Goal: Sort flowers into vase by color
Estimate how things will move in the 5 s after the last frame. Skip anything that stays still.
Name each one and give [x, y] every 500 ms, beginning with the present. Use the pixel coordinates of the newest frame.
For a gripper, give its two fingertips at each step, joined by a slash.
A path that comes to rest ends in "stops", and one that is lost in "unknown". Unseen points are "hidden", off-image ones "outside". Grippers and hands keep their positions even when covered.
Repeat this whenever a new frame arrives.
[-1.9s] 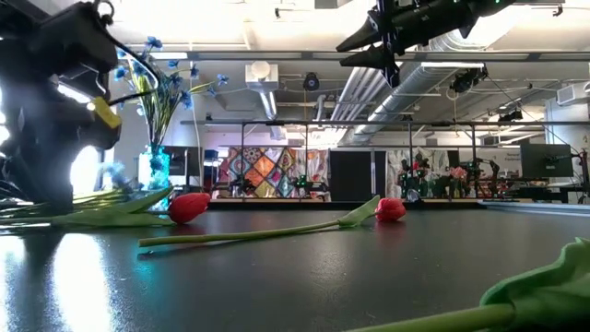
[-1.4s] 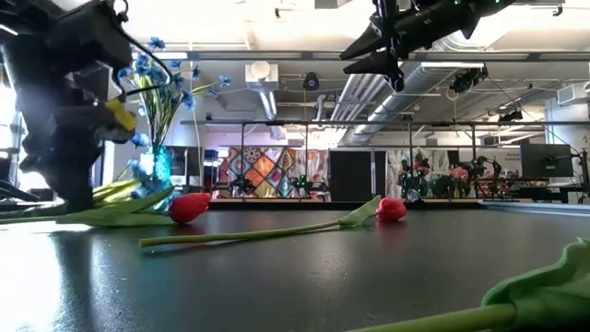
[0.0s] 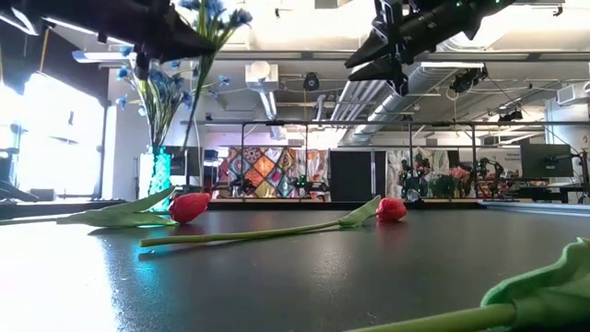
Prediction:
turquoise glass vase: [155, 177] [155, 177] [155, 177] [155, 177] [155, 177] [155, 177] [152, 178] [144, 180] [140, 183] [139, 191] [140, 196]
blue flower bunch: [208, 51] [206, 28] [196, 14] [167, 40] [149, 36] [154, 53] [158, 68] [162, 82] [163, 94] [163, 108] [178, 128]
blue flower bunch: [166, 111] [166, 111] [166, 111] [166, 111] [166, 111] [167, 113] [170, 116] [176, 121] [185, 136] [196, 174] [205, 187]
blue flower bunch: [153, 107] [153, 107] [153, 107] [153, 107] [153, 107] [155, 109] [160, 112] [168, 116] [178, 132] [185, 175] [192, 191]
left gripper: [217, 50]/[215, 44] [213, 27]/[211, 21] [201, 12]/[198, 7] [169, 35]/[165, 30] [152, 33]/[149, 28] [163, 52]/[159, 46] [170, 69]/[165, 63] [172, 83]/[167, 79] [173, 95]/[167, 91] [170, 109]/[166, 105] [170, 140]/[173, 133]
right gripper: [345, 65]/[348, 78] [347, 69]/[350, 83] [348, 72]/[352, 86] [349, 72]/[352, 86] [351, 74]/[353, 87] [353, 75]/[356, 87] [354, 75]/[357, 87] [353, 74]/[356, 87] [351, 71]/[354, 85] stops

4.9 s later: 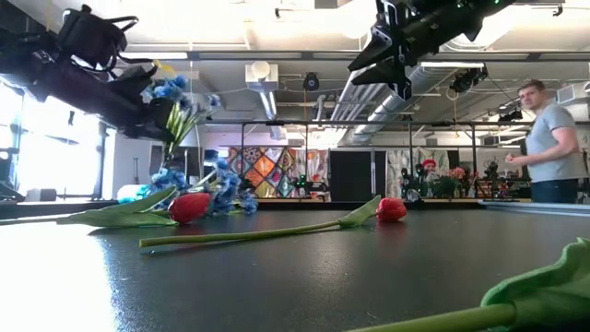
blue flower bunch: [177, 125] [181, 142] [185, 159] [187, 169] [187, 169] [187, 169] [187, 169] [219, 171] [250, 174] [272, 175] [277, 176]
blue flower bunch: [205, 187] [207, 187] [209, 186] [210, 185] [210, 185] [210, 185] [210, 185] [226, 189] [241, 192] [254, 194] [258, 194]
blue flower bunch: [192, 191] [195, 191] [197, 191] [199, 191] [199, 191] [199, 191] [199, 191] [218, 192] [237, 194] [253, 196] [258, 196]
left gripper: [172, 140]/[175, 134] [161, 137]/[165, 131] [150, 134]/[154, 127] [147, 139]/[154, 135] [152, 151]/[166, 155] [145, 160]/[157, 162] [133, 170]/[145, 171] [145, 178]/[156, 177] [157, 186]/[167, 183] [177, 186]/[183, 182] [173, 193]/[186, 189]
right gripper: [348, 68]/[351, 81] [353, 75]/[358, 91] [359, 82]/[364, 100] [367, 91]/[373, 111] [374, 101]/[380, 120] [365, 101]/[373, 118] [360, 101]/[369, 117] stops

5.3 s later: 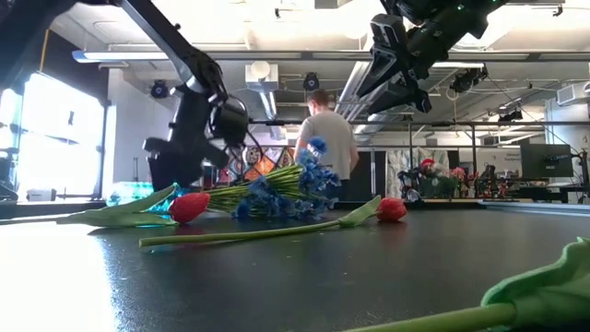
turquoise glass vase: [147, 196] [149, 188] [145, 153] [95, 122] [84, 113] [100, 116] [130, 114] [153, 115] [134, 102] [170, 117] [213, 155]
blue flower bunch: [277, 176] [287, 176] [289, 173] [271, 193] stops
blue flower bunch: [258, 194] [268, 187] [267, 171] [248, 178] [251, 178] [257, 178] [272, 177] [285, 179] [290, 194] stops
blue flower bunch: [258, 196] [266, 192] [272, 184] [267, 199] [267, 202] [268, 202] [271, 203] stops
left gripper: [161, 201]/[183, 197] [177, 195]/[187, 191] [172, 161]/[180, 155] [118, 152]/[137, 142] [122, 144]/[142, 134] [136, 143]/[150, 135] [168, 132]/[176, 126] [196, 127]/[202, 122] [177, 116]/[184, 112] [210, 119]/[213, 113] [241, 142]/[229, 135]
right gripper: [357, 96]/[367, 113] [357, 97]/[367, 113] [357, 96]/[367, 113] [357, 90]/[367, 109] [362, 94]/[372, 112] [360, 100]/[368, 118] [335, 98]/[339, 116] [287, 146]/[292, 158] [295, 196]/[304, 202] [304, 173]/[310, 180] [320, 126]/[327, 135]

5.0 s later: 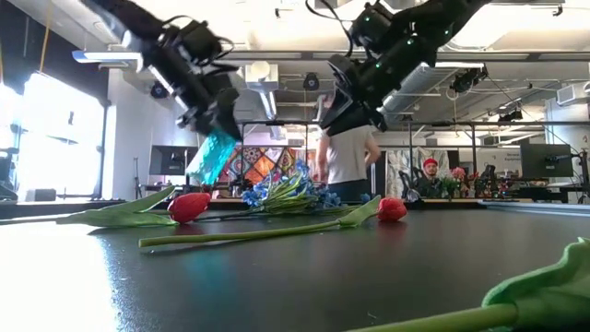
turquoise glass vase: [213, 155] [183, 170] [159, 177] [153, 177] stops
left gripper: [241, 142]/[229, 135] [208, 148]/[192, 148] [183, 159]/[158, 158] [179, 148]/[154, 149] [183, 124]/[160, 131] [217, 106]/[196, 118] [260, 125]/[236, 143] [271, 147]/[248, 163] [275, 168]/[255, 180] [279, 189]/[261, 197] [275, 189]/[264, 194]
right gripper: [320, 126]/[327, 135] [323, 130]/[330, 138] [309, 130]/[319, 143] [298, 138]/[311, 153] [296, 151]/[310, 165] [298, 149]/[313, 163] [322, 121]/[339, 133] [334, 113]/[351, 123] [342, 112]/[358, 121] [350, 111]/[365, 118] [352, 113]/[363, 119]

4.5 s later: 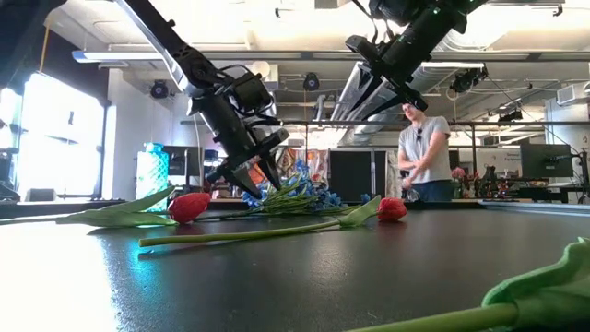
blue flower bunch: [272, 195] [276, 192] [279, 181] [281, 139] [285, 103] [283, 98] [273, 76] [240, 46] [199, 39] [175, 54] [163, 80]
blue flower bunch: [292, 192] [294, 193] [294, 193] [290, 183] [287, 175] [286, 176] [290, 186] [294, 198] stops
left gripper: [279, 189]/[261, 197] [275, 189]/[264, 194] [272, 179]/[267, 182] [275, 131]/[270, 133] [281, 96]/[277, 97] [278, 93]/[274, 95] [269, 73]/[265, 75] [238, 46]/[235, 49] [197, 45]/[193, 48] [173, 60]/[167, 63] [159, 81]/[153, 84]
right gripper: [350, 111]/[365, 118] [352, 113]/[363, 119] [353, 114]/[360, 120] [348, 115]/[355, 121] [325, 127]/[332, 133] [312, 171]/[321, 178] [305, 196]/[315, 203] [310, 193]/[320, 200] [303, 168]/[314, 176] [297, 153]/[309, 162] [298, 155]/[310, 165]

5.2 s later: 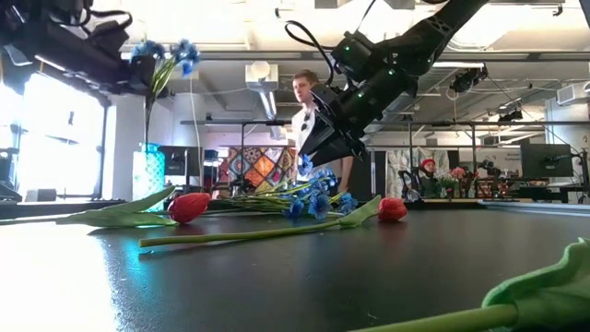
blue flower bunch: [158, 90] [156, 123] stops
blue flower bunch: [293, 196] [293, 196] [293, 196] [293, 196] [293, 196] [293, 196] [293, 197] [293, 197] [293, 198] [300, 179] [306, 153]
left gripper: [154, 90]/[147, 93] [162, 107]/[151, 109] [171, 98]/[154, 102] [168, 72]/[153, 76] [197, 77]/[185, 82] [235, 91]/[227, 96] [246, 118]/[240, 123] [239, 154]/[234, 158] [231, 190]/[227, 193] [232, 185]/[228, 188] [246, 159]/[241, 163]
right gripper: [299, 155]/[311, 165] [299, 155]/[311, 165] [299, 155]/[311, 165] [311, 165]/[326, 170] [317, 154]/[329, 162] [320, 138]/[328, 150] [322, 132]/[328, 146] [322, 133]/[328, 145] [322, 134]/[329, 145] [318, 126]/[324, 135] [319, 108]/[322, 116]

